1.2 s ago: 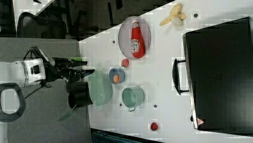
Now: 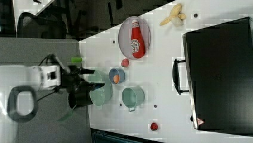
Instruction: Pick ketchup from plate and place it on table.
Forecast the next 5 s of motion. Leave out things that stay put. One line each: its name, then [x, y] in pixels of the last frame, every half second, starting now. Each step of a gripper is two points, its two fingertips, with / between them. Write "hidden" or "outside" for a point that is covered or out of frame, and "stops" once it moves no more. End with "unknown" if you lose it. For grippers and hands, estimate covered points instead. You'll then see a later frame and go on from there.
red ketchup bottle: [137, 40] [137, 40] [137, 40] [137, 40] [137, 40] [137, 39] [137, 38] [130, 39] [118, 45] [106, 55] [121, 65]
black robot gripper: [94, 71]/[104, 85] [109, 66]/[116, 73] [124, 60]/[128, 62] [132, 53]/[135, 54] [138, 45]/[140, 47] [140, 43]/[142, 45] [142, 42]/[144, 43] [137, 42]/[139, 44] [124, 51]/[127, 51] [112, 64]/[117, 63] [127, 74]/[132, 72]

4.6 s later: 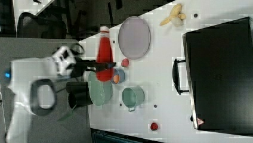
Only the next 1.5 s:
red ketchup bottle: [105, 56] [124, 66] [143, 76] [153, 78]
black robot gripper: [111, 66]/[116, 64] [130, 75]/[134, 73] [148, 84]/[152, 82] [145, 81]/[150, 78]

